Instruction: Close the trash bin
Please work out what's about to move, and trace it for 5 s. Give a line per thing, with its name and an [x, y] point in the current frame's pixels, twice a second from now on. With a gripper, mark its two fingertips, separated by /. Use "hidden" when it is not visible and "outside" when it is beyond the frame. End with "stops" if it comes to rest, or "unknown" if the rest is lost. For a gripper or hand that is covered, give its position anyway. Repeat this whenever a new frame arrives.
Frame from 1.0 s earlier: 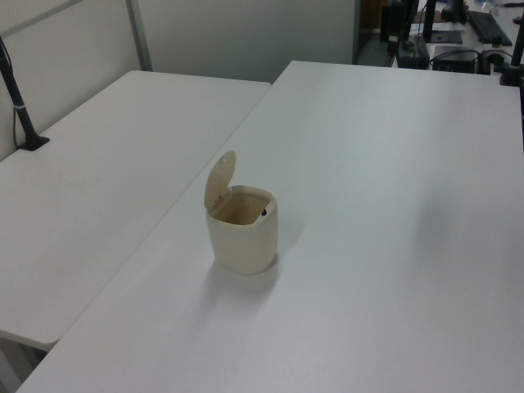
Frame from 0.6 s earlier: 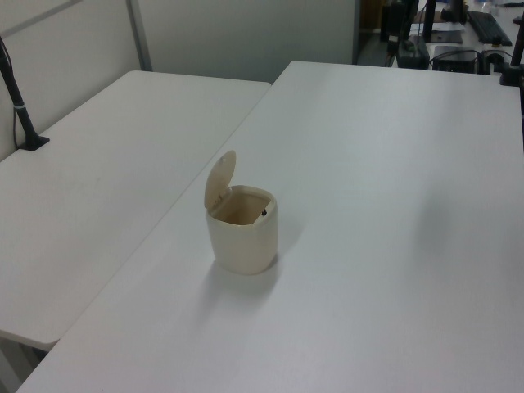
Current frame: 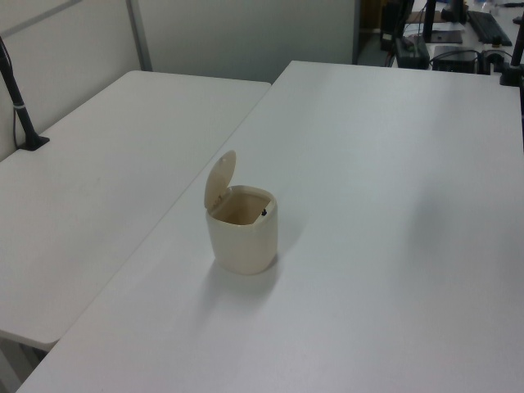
cream trash bin lid: [220, 179] [220, 179] [220, 179] [220, 179] [220, 179] [221, 179] [226, 183] [236, 194] [241, 204] stops
gripper: [397, 39]/[386, 51] [365, 46]/[345, 54] [290, 87]/[265, 83] [225, 110]/[224, 110] [207, 145]/[207, 145] [208, 158]/[208, 158] [221, 168]/[220, 168] [246, 183]/[246, 183] [261, 205]/[260, 205] [261, 201]/[261, 201] [306, 135]/[306, 135]

